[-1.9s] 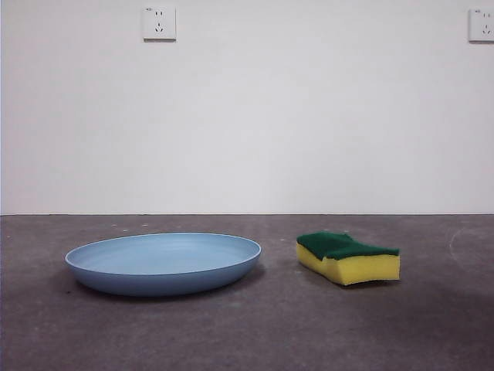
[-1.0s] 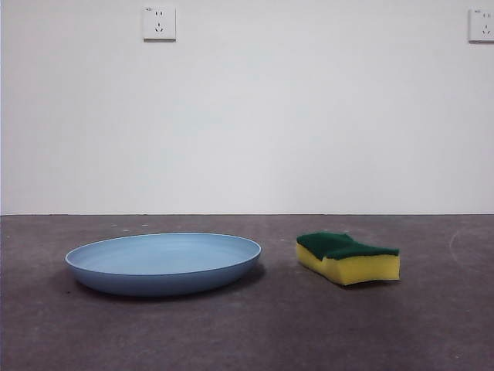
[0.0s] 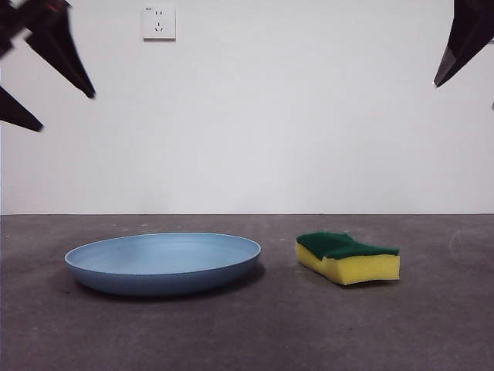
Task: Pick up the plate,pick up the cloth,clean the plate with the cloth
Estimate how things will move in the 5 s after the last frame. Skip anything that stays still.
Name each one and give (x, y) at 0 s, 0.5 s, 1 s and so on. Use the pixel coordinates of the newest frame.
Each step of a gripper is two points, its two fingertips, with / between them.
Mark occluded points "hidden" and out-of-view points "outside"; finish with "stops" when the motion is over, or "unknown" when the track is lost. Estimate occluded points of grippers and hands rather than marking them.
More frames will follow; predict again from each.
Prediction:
blue plate: (163, 264) (163, 264) (168, 261) (172, 223) (126, 120) (116, 100) (123, 110) (159, 147) (198, 143) (213, 143) (226, 130)
green and yellow sponge: (347, 258) (347, 258) (347, 258) (347, 258) (348, 259) (346, 260) (319, 219) (269, 76) (285, 134) (257, 136) (274, 141)
left gripper: (42, 129)/(94, 97) (69, 248)/(124, 232) (90, 254)/(123, 252) (102, 199)/(109, 201) (55, 92)/(63, 94) (41, 73)/(48, 73) (50, 82)/(58, 82) (88, 113)/(96, 115) (124, 105)/(131, 106) (137, 102)/(145, 103) (147, 93)/(154, 94)
right gripper: (435, 86)/(492, 108) (435, 87)/(492, 109) (425, 78)/(480, 103) (368, 84)/(416, 110) (324, 216)/(366, 219) (329, 258)/(361, 251) (315, 216)/(327, 210) (269, 70)/(280, 67) (281, 133)/(292, 127) (252, 134)/(262, 128) (270, 138)/(280, 132)

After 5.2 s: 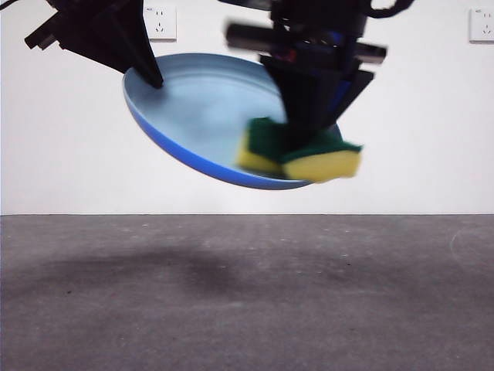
blue plate: (233, 121) (224, 126) (177, 191) (151, 258) (147, 264) stops
green and yellow sponge: (298, 151) (243, 108) (253, 13) hidden (346, 51) (333, 228) (350, 256) stops
left gripper: (153, 87)/(161, 87) (144, 92)/(152, 93) (113, 150)/(120, 152) (85, 233)/(98, 234) (81, 149)/(133, 144) (61, 6)/(115, 0) (56, 17)/(109, 2) (66, 29)/(101, 11) outside outside (0, 22)/(3, 17)
right gripper: (294, 150)/(304, 143) (240, 109)/(250, 103) outside outside outside (322, 227)/(341, 221) (312, 233)/(368, 231) (332, 123)/(380, 131) (398, 29)/(413, 35) (452, 9)/(456, 13) (461, 22)/(464, 28)

